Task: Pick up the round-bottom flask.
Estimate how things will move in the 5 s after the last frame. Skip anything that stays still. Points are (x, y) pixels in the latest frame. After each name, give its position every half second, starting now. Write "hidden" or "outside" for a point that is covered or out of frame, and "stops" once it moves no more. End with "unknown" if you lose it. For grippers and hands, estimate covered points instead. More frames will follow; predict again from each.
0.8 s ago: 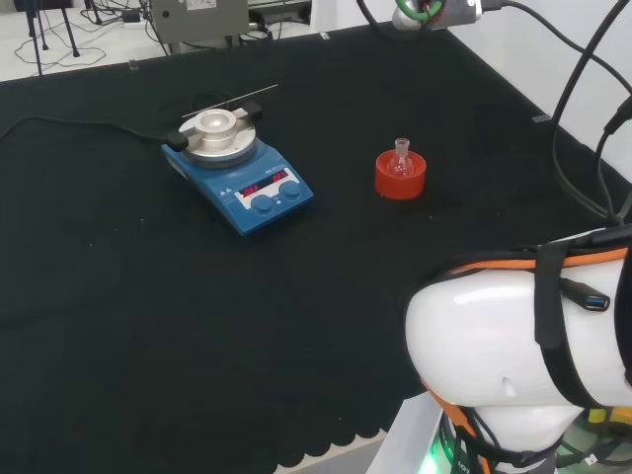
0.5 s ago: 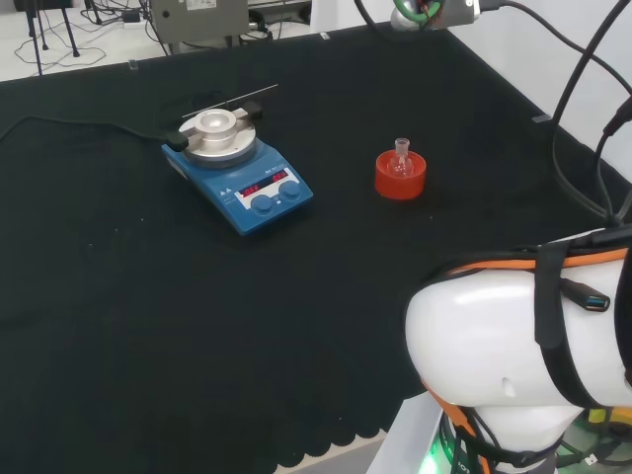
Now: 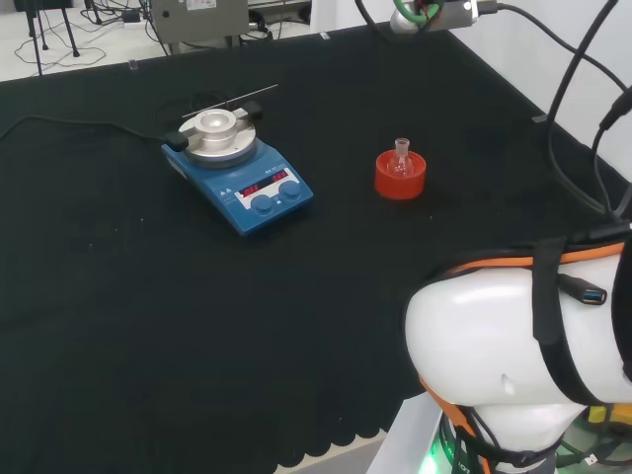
robot's hand: outside outside outside (382, 17) (402, 55) (410, 69) (405, 106) (409, 117) (409, 126) (409, 136) (406, 138)

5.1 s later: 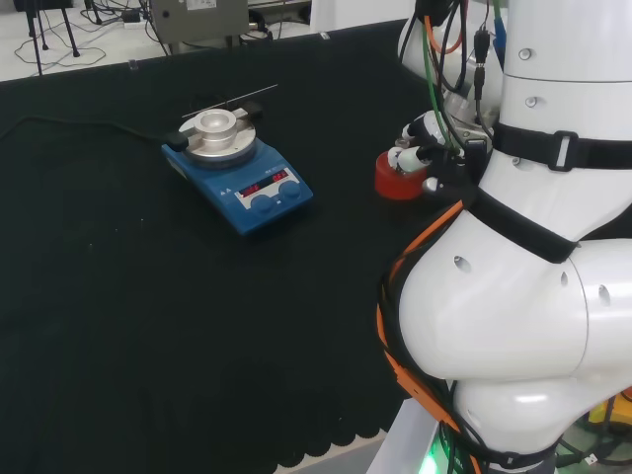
robot's hand: (406, 138) (406, 144) (411, 147) (409, 145) (390, 145) (383, 152) (383, 156) (382, 157) (385, 161) (389, 156) (396, 143)

